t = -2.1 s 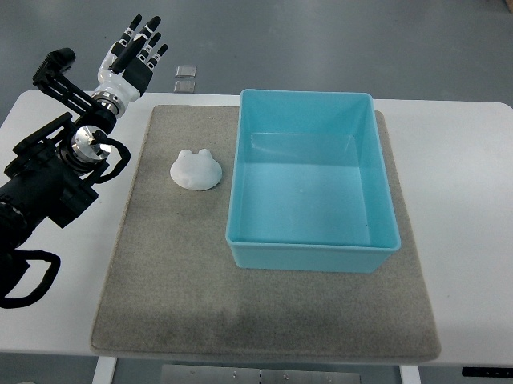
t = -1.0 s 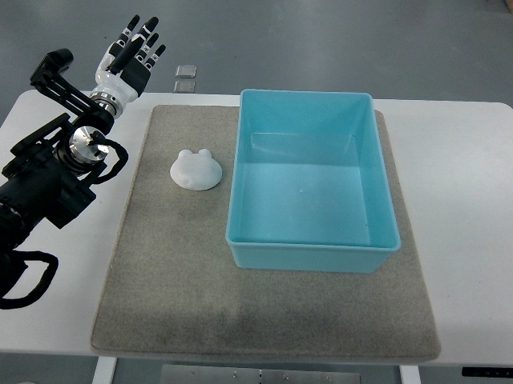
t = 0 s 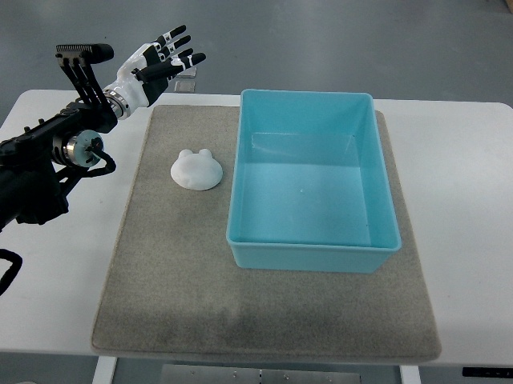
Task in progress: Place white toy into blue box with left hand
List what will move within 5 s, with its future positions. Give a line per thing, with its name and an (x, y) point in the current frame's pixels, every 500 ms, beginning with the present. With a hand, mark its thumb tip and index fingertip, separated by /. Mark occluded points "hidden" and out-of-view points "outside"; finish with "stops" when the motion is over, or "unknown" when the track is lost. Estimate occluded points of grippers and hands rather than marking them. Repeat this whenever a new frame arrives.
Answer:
white plush toy: (196, 170) (196, 170) (196, 170) (196, 170) (196, 170) (196, 170) (193, 172) (189, 167) (194, 121) (232, 96) (273, 105)
black and white robot hand: (204, 56)/(185, 27) (200, 100)/(201, 54) (195, 145)/(217, 92) (189, 182)/(227, 135) (184, 189)/(226, 144) (183, 188)/(224, 145) (188, 179)/(206, 158) (186, 171)/(201, 153) (191, 127)/(205, 106) (229, 102)/(243, 79) (269, 111)/(284, 87)

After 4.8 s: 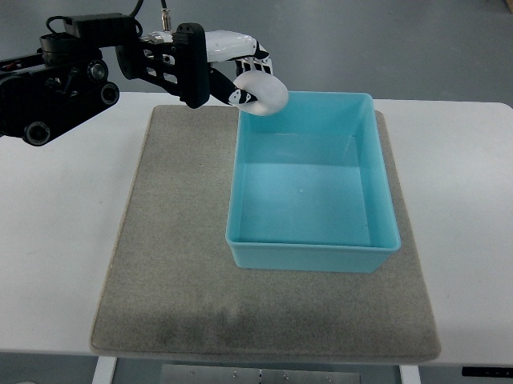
white plush toy: (261, 93) (288, 118) (301, 144) (309, 153) (307, 160) (305, 167) (303, 174) stops
black and white robot hand: (256, 99)/(271, 75) (284, 124)/(300, 101) (297, 150)/(313, 128) (292, 163)/(324, 129) (269, 109)/(285, 86) (247, 55)/(246, 43) (224, 1)/(206, 0) (170, 0)/(144, 0) (161, 0)/(136, 0) stops

